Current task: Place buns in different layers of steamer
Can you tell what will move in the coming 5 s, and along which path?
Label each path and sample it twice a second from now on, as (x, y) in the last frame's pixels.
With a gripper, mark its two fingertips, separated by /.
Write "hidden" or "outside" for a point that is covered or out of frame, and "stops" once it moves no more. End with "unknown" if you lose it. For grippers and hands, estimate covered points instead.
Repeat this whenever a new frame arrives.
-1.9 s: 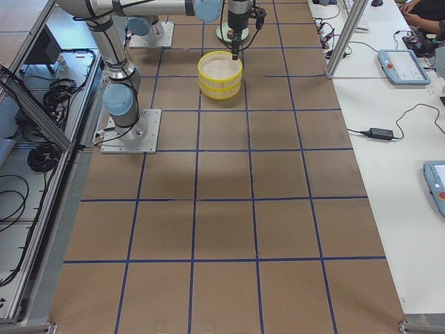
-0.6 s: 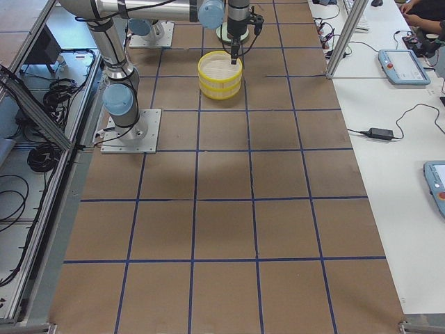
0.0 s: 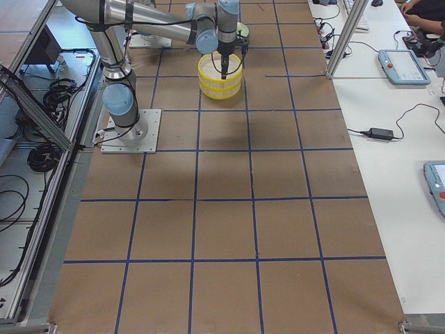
robot's left gripper: outside/(232, 6) (237, 4)/(235, 12) (237, 9)/(235, 16) (236, 14)/(233, 21) (235, 18)/(233, 24) (235, 19)/(232, 26) (234, 21)/(232, 26) (234, 23)/(234, 23) (237, 18)/(237, 18) (236, 34)/(236, 34) (226, 55)/(226, 56)
robot's right gripper: (224, 67)/(223, 79) (220, 76)/(219, 87) (219, 81)/(219, 88) (220, 84)/(220, 85) (224, 79)/(224, 80) (225, 77)/(225, 78) (224, 77)/(225, 78) (224, 77)/(225, 78) (225, 77)/(225, 78) (225, 81)/(225, 82) (223, 93)/(223, 94)

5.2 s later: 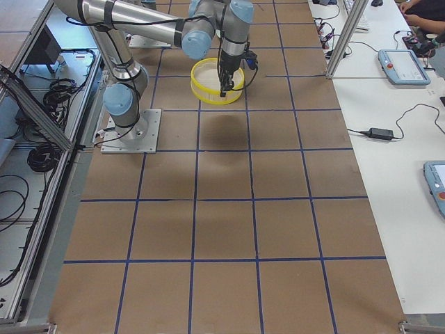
yellow steamer layer: (218, 81) (217, 80) (220, 71) (222, 67) (220, 71) stops
robot's left gripper: (224, 60)/(224, 61) (225, 56)/(227, 63) (236, 35)/(237, 45) (242, 21)/(240, 30) (240, 21)/(238, 29) (235, 27)/(233, 34) (231, 32)/(229, 39) (232, 34)/(231, 36) (236, 25)/(235, 26) (238, 19)/(238, 20) (235, 21)/(235, 22)
robot's right gripper: (222, 95)/(223, 96) (220, 93)/(221, 94) (221, 81)/(221, 82) (221, 78)/(221, 79) (217, 82)/(217, 82) (217, 81)/(217, 82) (218, 80)/(218, 81) (217, 82)/(217, 83) (216, 84)/(216, 85) (220, 79)/(219, 87) (228, 70)/(227, 82)

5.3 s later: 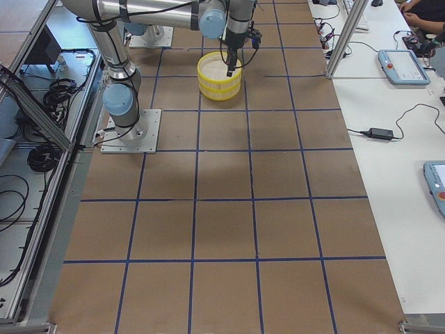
brown bun: hidden hidden hidden (220, 59) (219, 64) (218, 70) (218, 74) stops
robot's left gripper: (231, 30)/(231, 31) (223, 47)/(223, 48) (221, 56)/(221, 56) (221, 57)/(221, 61) (223, 42)/(225, 52) (229, 10)/(230, 19) outside outside outside stops
robot's right gripper: (229, 63)/(229, 76) (231, 49)/(232, 62) (228, 43)/(228, 56) stops

